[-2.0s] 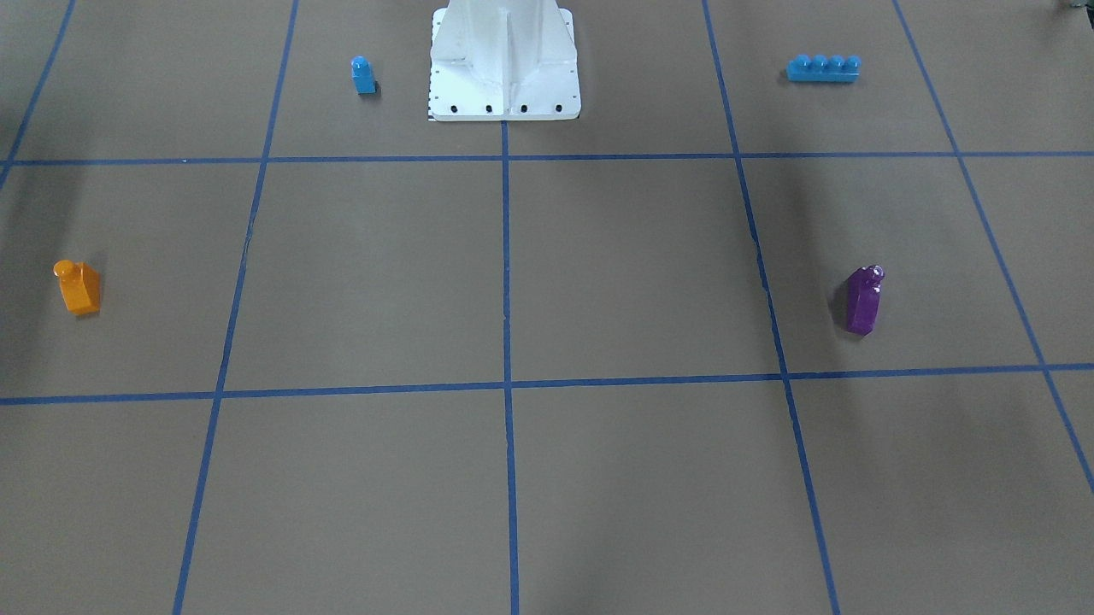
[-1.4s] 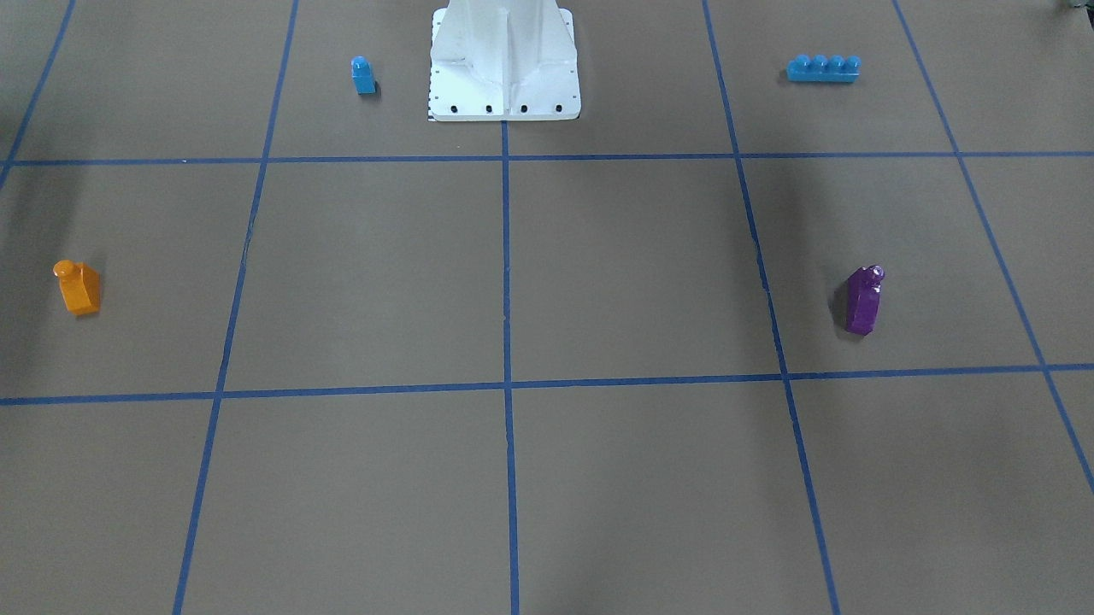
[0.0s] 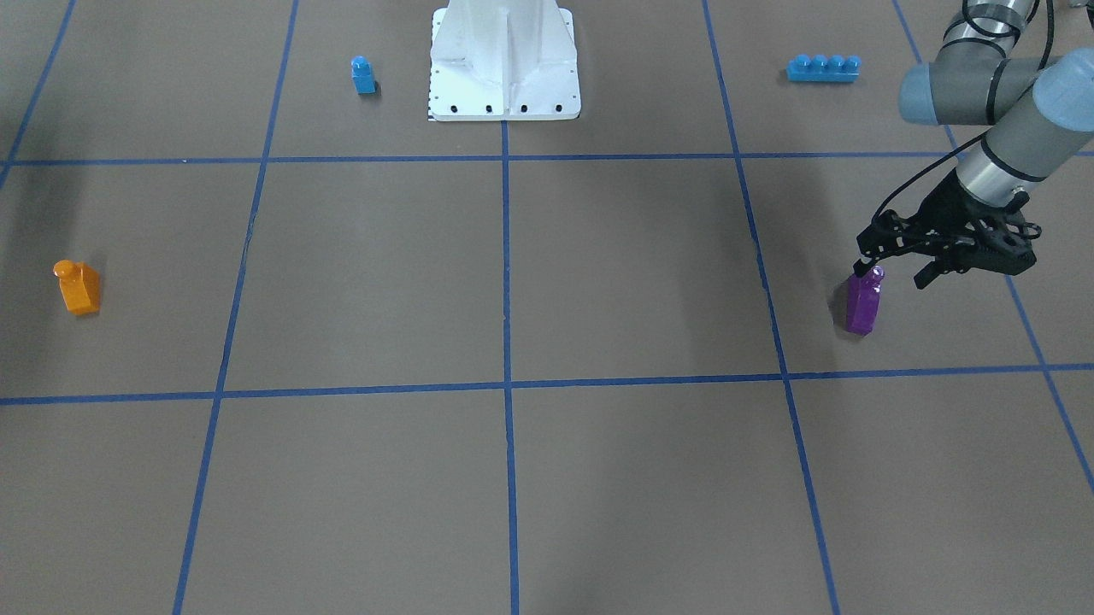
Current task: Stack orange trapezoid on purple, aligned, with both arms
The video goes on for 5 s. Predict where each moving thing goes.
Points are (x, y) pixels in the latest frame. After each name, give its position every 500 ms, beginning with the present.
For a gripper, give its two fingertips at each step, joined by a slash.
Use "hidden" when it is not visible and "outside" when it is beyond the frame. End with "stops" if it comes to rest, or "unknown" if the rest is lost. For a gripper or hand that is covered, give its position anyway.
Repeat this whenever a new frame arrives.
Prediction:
purple trapezoid block: (863, 299) (863, 299) (863, 299) (863, 299) (864, 300) (862, 303) (826, 306) (664, 301) (607, 305) (560, 310) (520, 316)
robot's left gripper: (916, 287)/(859, 275) (902, 286)/(846, 276) (891, 285)/(836, 275) (894, 289)/(839, 280) (892, 292)/(843, 285) (871, 292)/(850, 289) (834, 290)/(812, 287) (680, 281)/(656, 279) (558, 288)/(535, 287) (539, 288)/(516, 287) (531, 297)/(509, 295)

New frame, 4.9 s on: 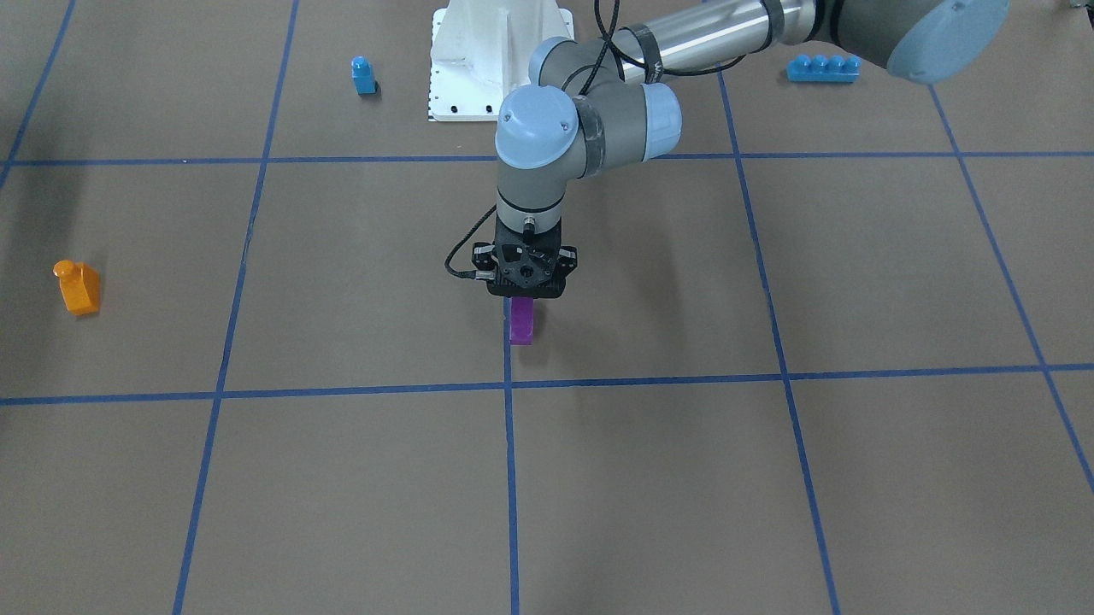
purple trapezoid block: (521, 314) (516, 323) (510, 331) stops
orange trapezoid block: (77, 287) (77, 287) (77, 287) (77, 287) (77, 287) (77, 287) (77, 287) (77, 287) (78, 287) (93, 292) (107, 297)
robot's left gripper: (533, 296)/(511, 295) (522, 304)/(500, 302) (525, 318)/(503, 313) (536, 318)/(494, 308) (561, 318)/(495, 304) (621, 290)/(550, 279) (635, 286)/(564, 276) (643, 291)/(573, 282) stops
robot's right gripper: outside outside outside outside outside (11, 261)/outside (82, 278)/(14, 291) (103, 278)/(38, 292) (112, 282)/(53, 296) (107, 286)/(60, 296) (109, 287)/(85, 293)

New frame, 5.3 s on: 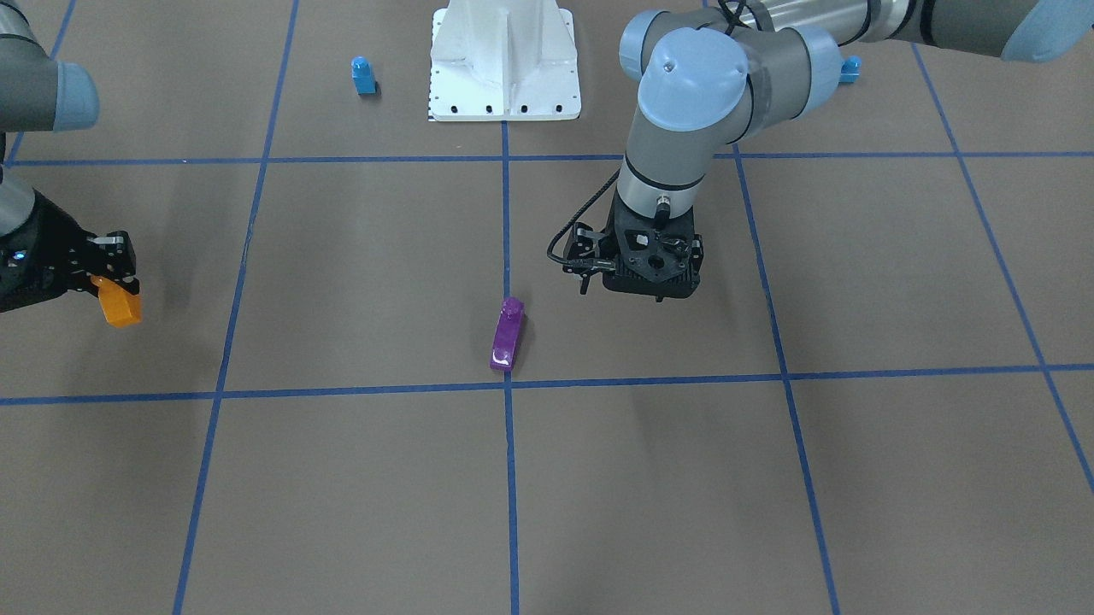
orange trapezoid block: (116, 301) (262, 317) (407, 334) (480, 336) (493, 327) (504, 318) stops
robot's left gripper: (656, 297)/(587, 289) (716, 309)/(646, 300) (777, 315)/(707, 306) (796, 316)/(725, 309) stops
robot's right gripper: (143, 299)/(119, 305) (288, 320)/(260, 324) (459, 334)/(432, 332) (520, 344)/(497, 338) (522, 331)/(500, 322) stops

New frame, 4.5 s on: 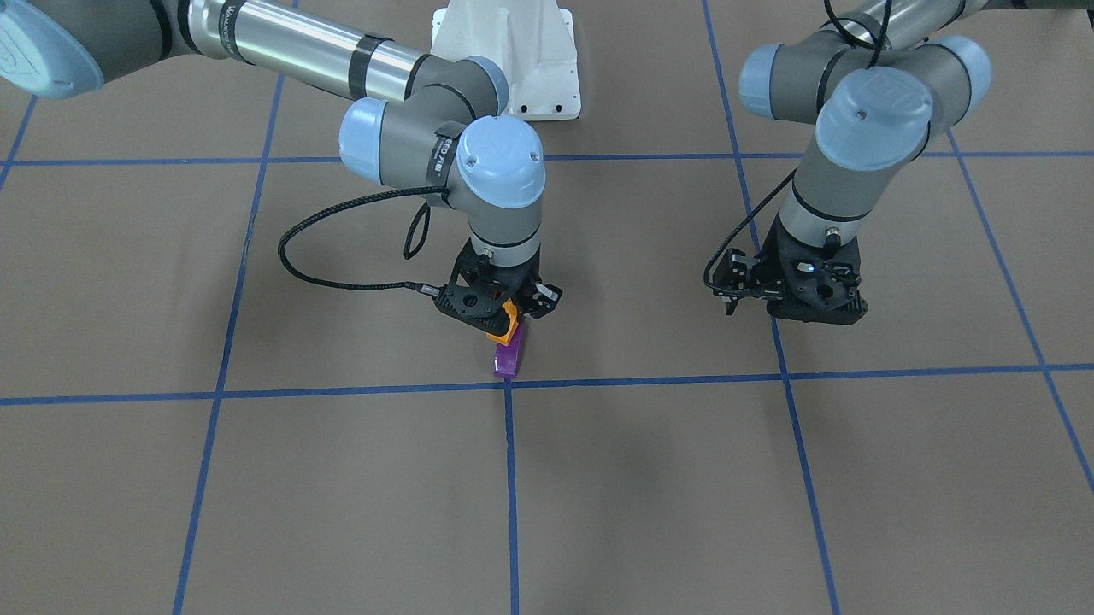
robot's left gripper: (802, 317)/(732, 310) (802, 318)/(732, 311) (803, 318)/(733, 311) (804, 318)/(734, 311) (804, 319)/(734, 312) (804, 319)/(734, 312) (804, 319)/(734, 312) (805, 319)/(735, 312) (804, 319)/(734, 312) (822, 319)/(751, 311) (988, 311)/(913, 294)
robot's right gripper: (525, 325)/(504, 316) (525, 324)/(504, 316) (526, 324)/(505, 316) (529, 325)/(507, 318) (528, 326)/(506, 319) (529, 326)/(507, 319) (529, 326)/(507, 319) (533, 329)/(511, 323) (545, 333)/(500, 321) (545, 330)/(481, 316) (349, 335)/(280, 333)

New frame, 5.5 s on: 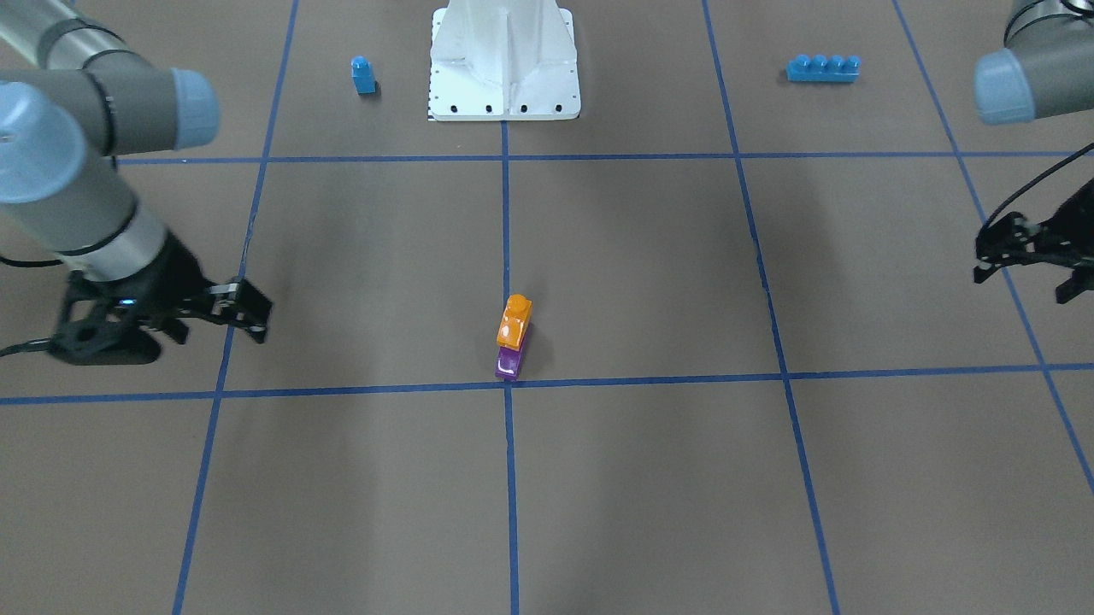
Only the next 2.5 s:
robot's left gripper: outside/(1066, 244) outside outside outside stops
robot's right gripper: (57, 345)/outside outside outside outside stops

